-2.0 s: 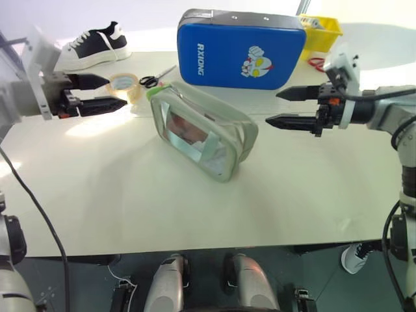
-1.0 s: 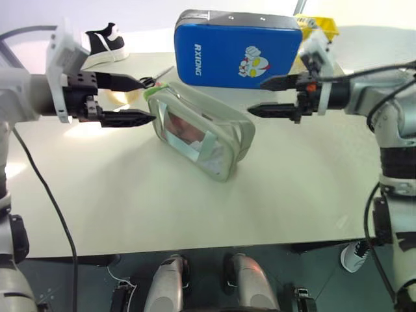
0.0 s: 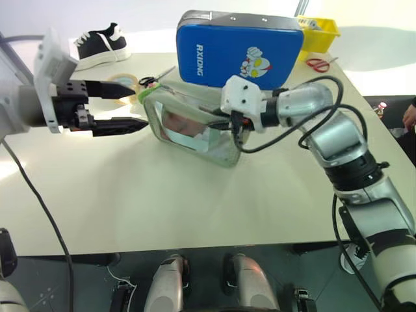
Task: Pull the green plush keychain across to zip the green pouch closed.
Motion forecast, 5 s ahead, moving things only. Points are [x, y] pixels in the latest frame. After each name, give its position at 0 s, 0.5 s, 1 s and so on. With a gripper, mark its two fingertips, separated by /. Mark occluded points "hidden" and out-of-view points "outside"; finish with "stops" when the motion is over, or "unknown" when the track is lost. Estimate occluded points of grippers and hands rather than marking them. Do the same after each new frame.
green zip pouch with clear window: [196, 123] [194, 122] [196, 121] [195, 122] [191, 122] [182, 125] [182, 124] [183, 126] [183, 126] stops
green plush keychain: [148, 95] [147, 95] [149, 94] [148, 96] [141, 100] [128, 111] [128, 111] [128, 113] [126, 112] [124, 106] [166, 100]
left gripper: [136, 92]/[150, 123] [137, 91]/[151, 123] [138, 91]/[151, 122] [137, 90]/[151, 122] [130, 88]/[145, 120] [112, 92]/[129, 123] [106, 92]/[123, 120] [105, 99]/[124, 120] [120, 110]/[137, 125] [125, 110]/[127, 113] [164, 111]/[167, 114]
right gripper: [211, 112]/[207, 125] [215, 110]/[210, 121] [216, 106]/[211, 119] [207, 106]/[203, 116] [198, 108]/[195, 115] [195, 110]/[193, 120] [208, 105]/[205, 128] [222, 115]/[219, 132] [223, 118]/[219, 125] [223, 118]/[219, 125] [219, 118]/[215, 125]

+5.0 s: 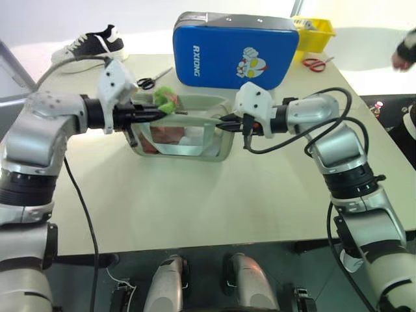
green plush keychain: [166, 100] [166, 97] [166, 97] [166, 97] [166, 97] [165, 96] [164, 94] [162, 92] [183, 89] [208, 84] [231, 94]
left gripper: [164, 111]/[167, 114] [133, 79]/[148, 108] [136, 103]/[143, 116] [137, 117]/[139, 120] [137, 117]/[139, 120] [137, 117]/[139, 121] [137, 117]/[139, 119] [138, 116]/[140, 118] [137, 116]/[139, 119] [136, 116]/[138, 119] [129, 118]/[131, 121]
right gripper: [219, 118]/[215, 125] [220, 118]/[216, 125] [220, 118]/[216, 125] [220, 118]/[216, 125] [220, 116]/[216, 125] [214, 112]/[210, 125] [189, 105]/[185, 115] [163, 97]/[159, 105] [182, 93]/[179, 99] [205, 87]/[202, 92] [228, 97]/[226, 102]

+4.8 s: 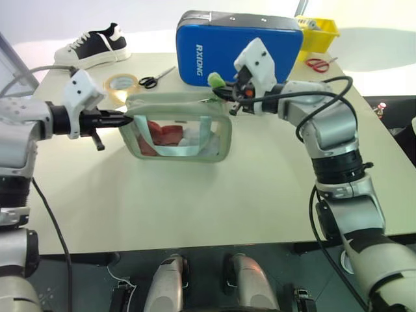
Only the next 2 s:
green plush keychain: [219, 83] [248, 110] [247, 124] [238, 135] [233, 142]
left gripper: [131, 118]/[133, 120] [126, 119]/[128, 122] [125, 116]/[131, 124] [125, 112]/[136, 126] [124, 105]/[140, 127]
right gripper: [215, 86]/[213, 91] [248, 114]/[246, 119] [254, 116]/[251, 128] [255, 112]/[250, 133] [251, 105]/[244, 132]

